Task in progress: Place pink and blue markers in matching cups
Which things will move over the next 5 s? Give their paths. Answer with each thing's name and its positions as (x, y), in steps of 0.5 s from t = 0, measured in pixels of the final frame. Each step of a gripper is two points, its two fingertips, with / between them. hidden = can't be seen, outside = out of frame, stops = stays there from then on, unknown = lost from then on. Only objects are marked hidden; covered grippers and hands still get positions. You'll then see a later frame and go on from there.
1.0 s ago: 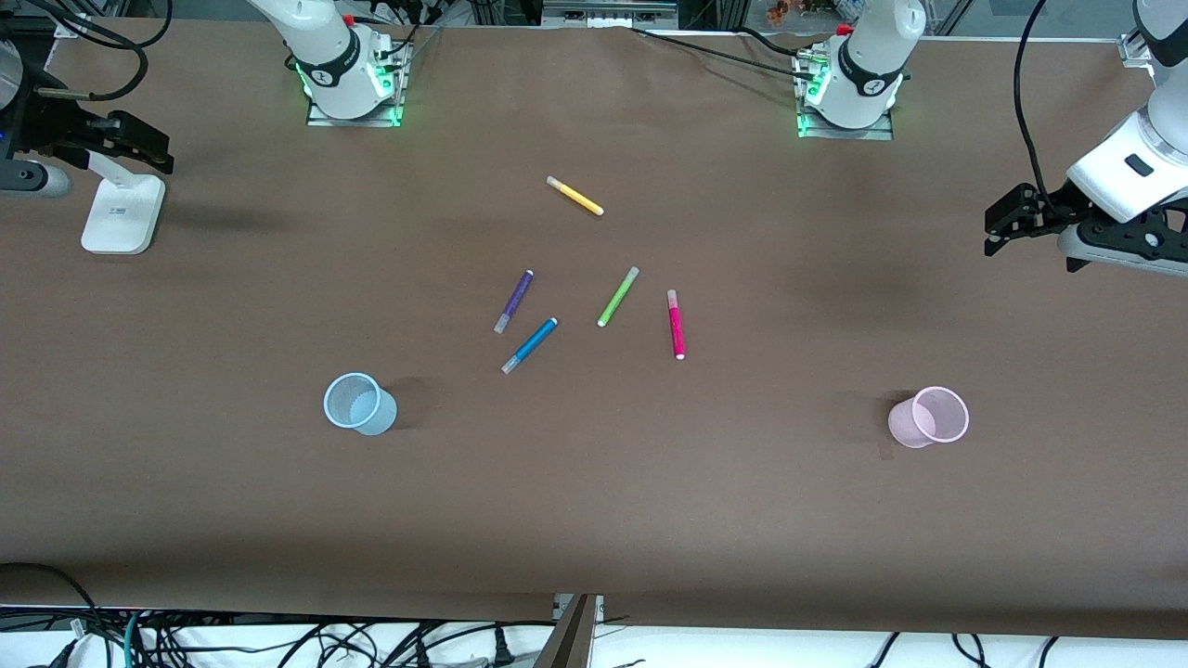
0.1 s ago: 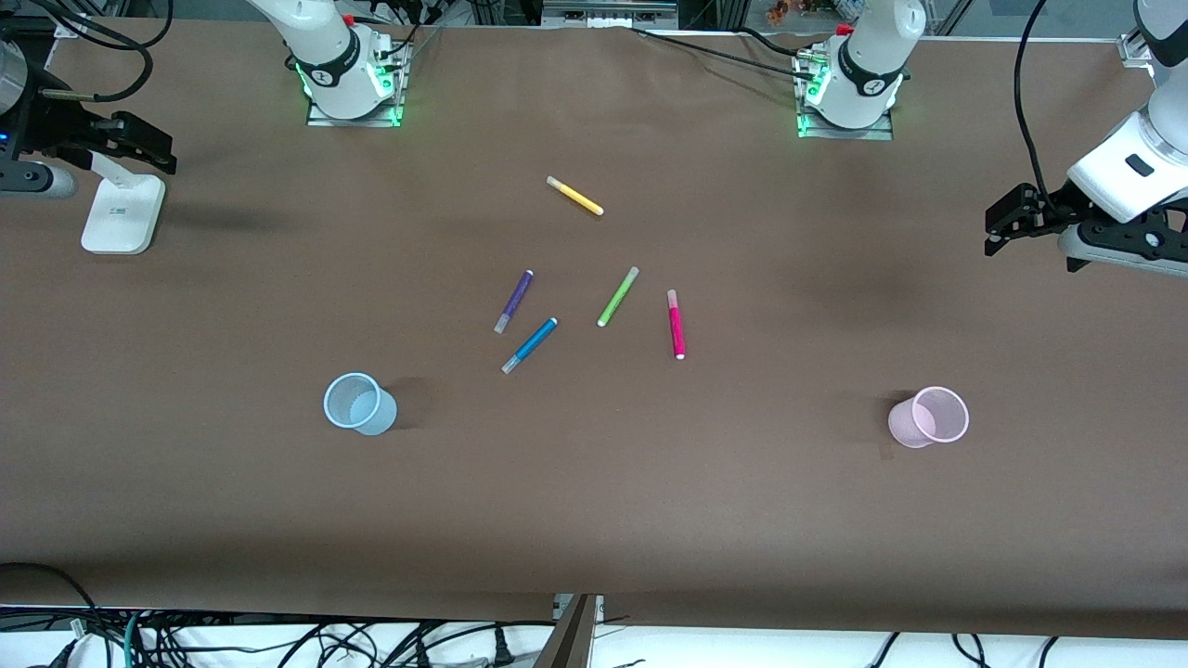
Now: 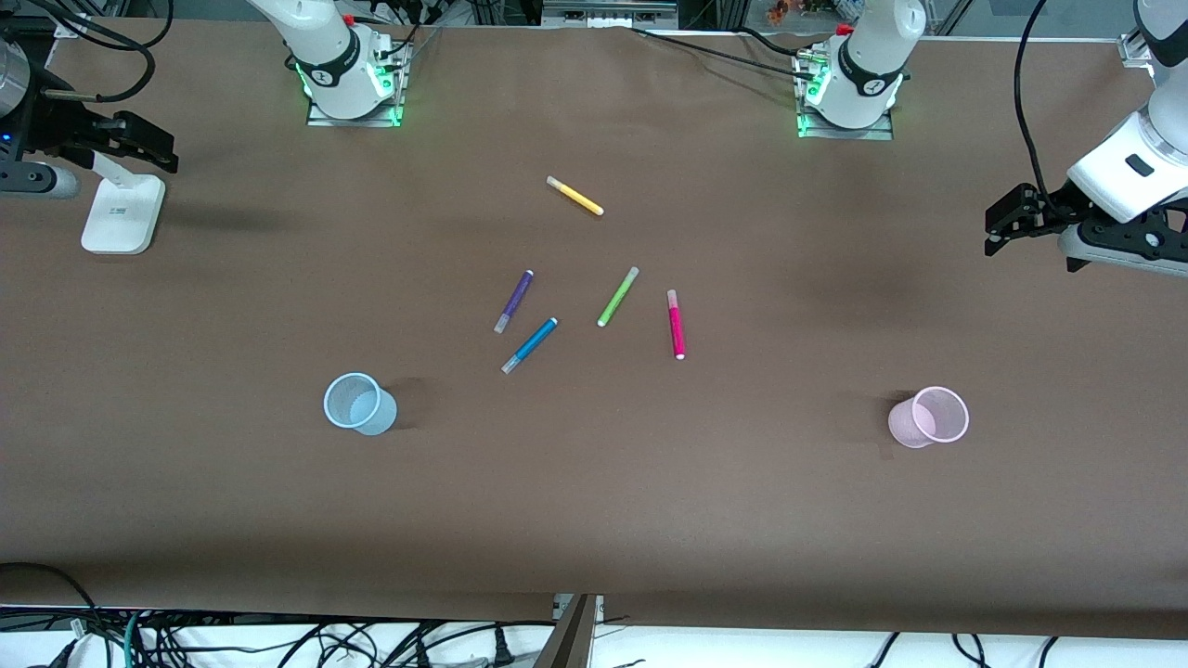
blue marker: (529, 345) (529, 345) (529, 345) (529, 345) (529, 345) (529, 345) (529, 345) (529, 345) (529, 345) (530, 347) (498, 348)
robot's left gripper: (989, 250)/(1065, 264) (995, 258)/(1071, 271) (1000, 260)/(1076, 273) (994, 260)/(1069, 274) (987, 258)/(1062, 272) (984, 250)/(1059, 265) (911, 258)/(978, 279) (769, 289)/(826, 300) (664, 289)/(712, 298) (657, 290)/(698, 299) (670, 297)/(680, 300)
robot's right gripper: (94, 161)/(170, 165) (101, 166)/(177, 170) (108, 170)/(182, 173) (121, 178)/(196, 180) (254, 240)/(314, 260) (400, 302)/(447, 330) (467, 321)/(509, 347) (493, 331)/(532, 354) (506, 342)/(541, 366) (519, 352)/(538, 366) (499, 362)/(506, 367)

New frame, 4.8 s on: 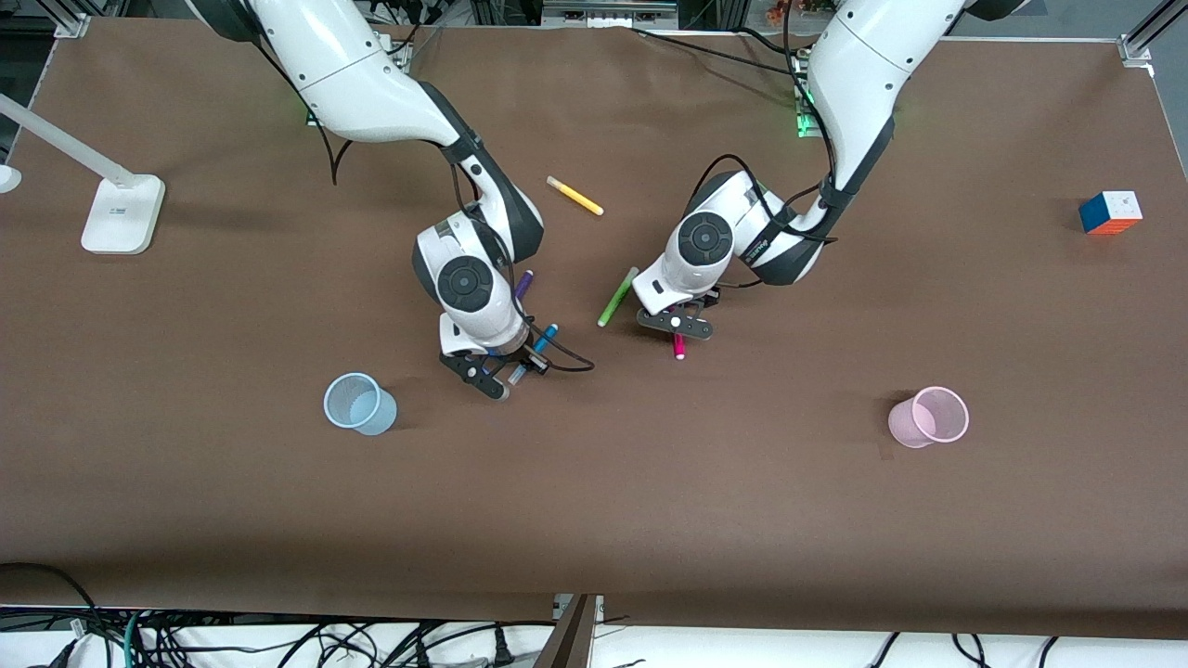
blue marker: (535, 353) (443, 342) (369, 339) (357, 360) (362, 372) (362, 400) stops
pink marker: (676, 325) (703, 337) (749, 352) (835, 369) hidden hidden hidden (934, 417) stops
robot's left gripper: (662, 296)/(685, 301) (685, 296)/(693, 298) (756, 307)/(765, 311) (883, 316)/(893, 321) (1036, 334)/(1047, 341) (1015, 368)/(1023, 377) (999, 368)/(1020, 391) (969, 330)/(1026, 368) (956, 294)/(1029, 321) (971, 258)/(1050, 268) (978, 235)/(1054, 240)
robot's right gripper: (521, 362)/(528, 367) (442, 351)/(450, 355) (353, 352)/(358, 356) (358, 370)/(361, 376) (359, 371)/(362, 378) (338, 358)/(349, 387) (266, 334)/(294, 359) (135, 231)/(204, 246) (112, 199)/(188, 213) (120, 198)/(195, 211) (126, 195)/(201, 201)

